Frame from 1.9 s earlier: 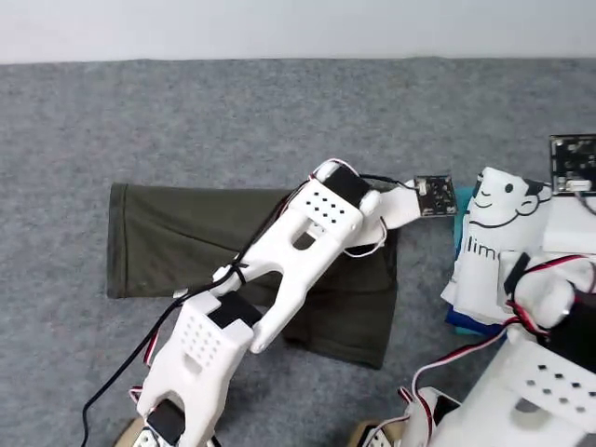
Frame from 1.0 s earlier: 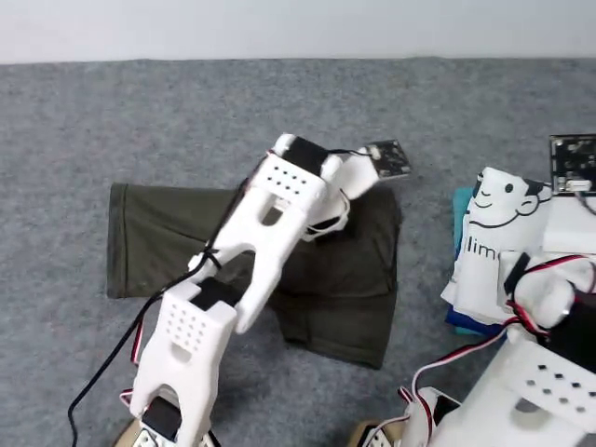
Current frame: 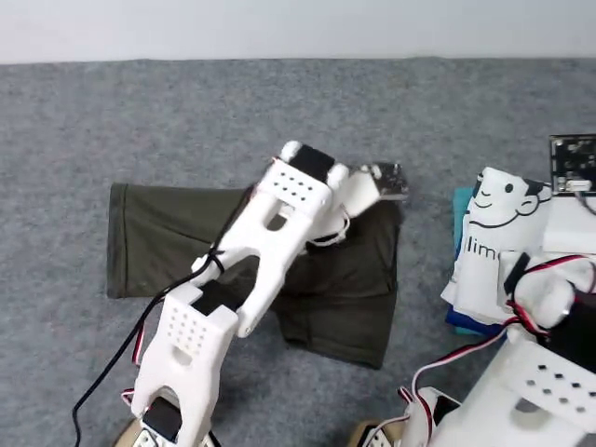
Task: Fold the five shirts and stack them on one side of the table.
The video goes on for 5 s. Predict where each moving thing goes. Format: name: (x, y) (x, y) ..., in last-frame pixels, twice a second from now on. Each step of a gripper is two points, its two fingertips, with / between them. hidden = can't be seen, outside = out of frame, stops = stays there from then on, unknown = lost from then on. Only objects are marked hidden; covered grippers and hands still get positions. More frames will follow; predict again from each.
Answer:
olive green shirt: (262, 253) (262, 253) (262, 253) (262, 253) (262, 253) (262, 253) (260, 250) (256, 244) stops
left gripper: (304, 233)/(311, 242) (283, 242)/(290, 251) (294, 270)/(301, 283) (327, 311)/(332, 330) (339, 338)/(342, 364) (337, 345)/(340, 358) (336, 326)/(340, 334) (332, 292)/(337, 300) (322, 253)/(328, 260) (304, 241)/(311, 252) (274, 205)/(285, 217)
right gripper: (521, 272)/(508, 270) (521, 272)/(508, 270) (521, 272)/(508, 270) (521, 272)/(508, 270) (521, 272)/(508, 270) (521, 272)/(508, 270) (521, 272)/(508, 270) (519, 274)/(505, 272) (514, 281)/(500, 279) stops

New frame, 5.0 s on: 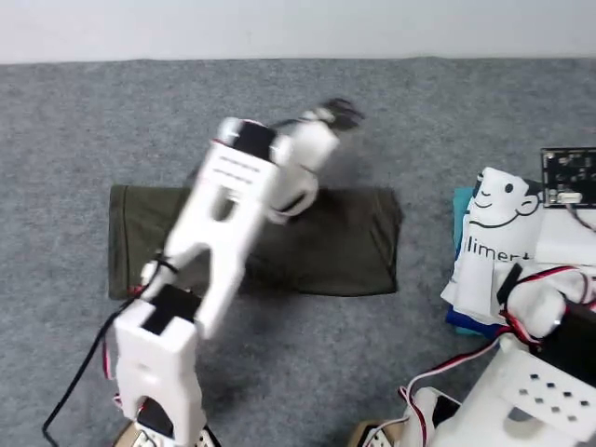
olive green shirt: (253, 241) (253, 241) (253, 241) (239, 240) (228, 239) (238, 238) (278, 240) (292, 239) (302, 238) stops
left gripper: (274, 205)/(285, 217) (111, 203)/(138, 214) (109, 236)/(142, 245) (103, 233)/(122, 238) (100, 226)/(108, 228) (127, 210)/(136, 213) (230, 211)/(238, 215) (295, 217)/(303, 222) (339, 219)/(347, 224) (300, 205)/(307, 210) (298, 196)/(307, 204)

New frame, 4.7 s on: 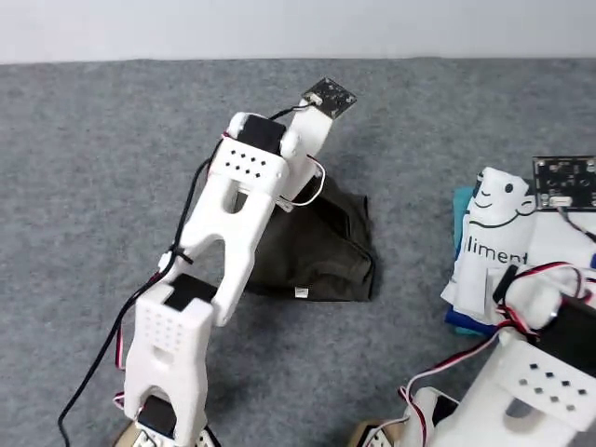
left gripper: (284, 199)/(292, 205) (307, 195)/(317, 203) (322, 217)/(333, 228) (332, 272)/(340, 284) (329, 279)/(337, 290) (307, 248)/(314, 256) (328, 273)/(336, 283) (315, 258)/(323, 267) (220, 239)/(229, 247) (207, 231)/(216, 237) (231, 196)/(238, 201)
right gripper: (508, 286)/(495, 283) (508, 286)/(495, 283) (508, 286)/(495, 283) (508, 286)/(495, 283) (506, 288)/(492, 286) (501, 292)/(487, 291) (501, 292)/(487, 291) (501, 292)/(487, 291) (495, 291)/(481, 289) stops

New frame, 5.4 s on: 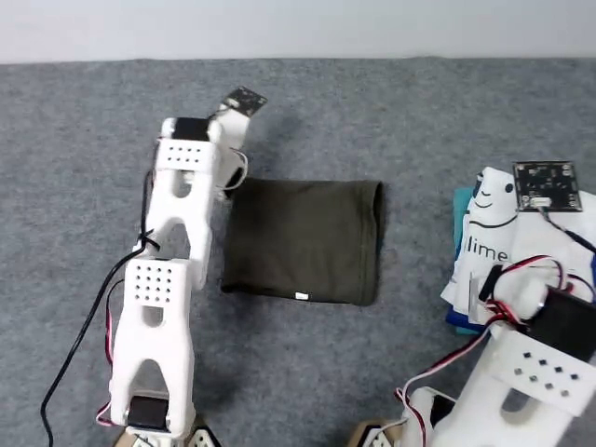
olive green shirt: (303, 240) (303, 240) (303, 240) (303, 240) (303, 240) (303, 240) (321, 212) (323, 205) (325, 199) stops
left gripper: (222, 193)/(230, 197) (146, 214)/(158, 218) (71, 235)/(86, 239) (26, 251)/(43, 255) (26, 260)/(43, 264) stops
right gripper: (493, 289)/(479, 287) (443, 271)/(425, 269) (393, 254)/(371, 250) (365, 245)/(338, 240) (369, 249)/(335, 242) (367, 233)/(339, 230) (376, 191)/(364, 197) (378, 178)/(362, 183) (374, 171)/(353, 172) (344, 185)/(316, 174) (343, 204)/(311, 187)

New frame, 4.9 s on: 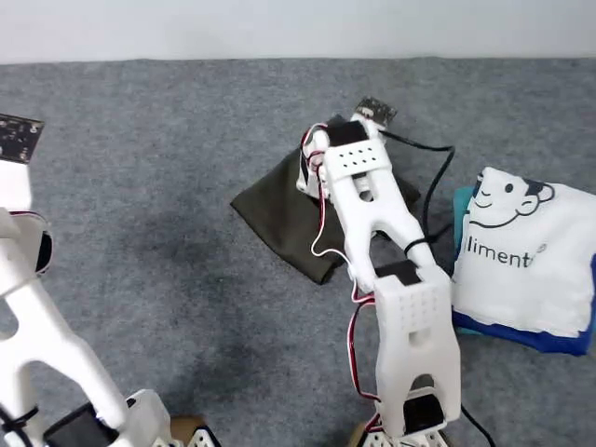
olive green shirt: (325, 199) (327, 196) (339, 197) (381, 194) (458, 164) (500, 212) (520, 239) (521, 245) (515, 244) stops
left gripper: (27, 261)/(44, 264) (27, 261)/(44, 264) (35, 270)/(50, 274) stops
right gripper: (345, 205)/(309, 185) (337, 201)/(319, 192) (353, 202)/(342, 199) (370, 185)/(358, 183) (456, 171)/(444, 170) (506, 214)/(494, 214) (551, 241)/(539, 240) (557, 238)/(538, 236) (487, 286)/(470, 281) (499, 272)/(483, 267) (536, 239)/(519, 236)

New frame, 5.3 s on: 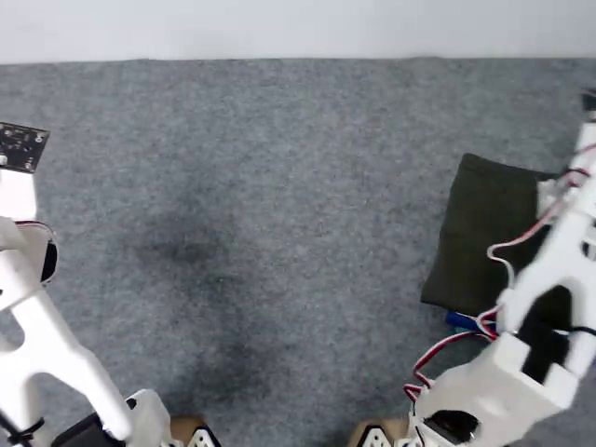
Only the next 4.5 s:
left gripper: (33, 269)/(48, 273) (33, 269)/(48, 273) (32, 271)/(47, 274) (34, 276)/(48, 280) (55, 290)/(70, 290) (109, 277)/(122, 273) (151, 284)/(163, 281) (164, 299)/(177, 298) (167, 304)/(179, 303) (169, 306)/(181, 306)
right gripper: (558, 219)/(541, 217) (561, 239)/(546, 236) (559, 256)/(545, 252) (536, 259)/(522, 255) (468, 240)/(454, 236) (425, 262)/(412, 257) (413, 281)/(399, 277) (408, 302)/(394, 301) (404, 320)/(391, 319) (401, 331)/(388, 330)

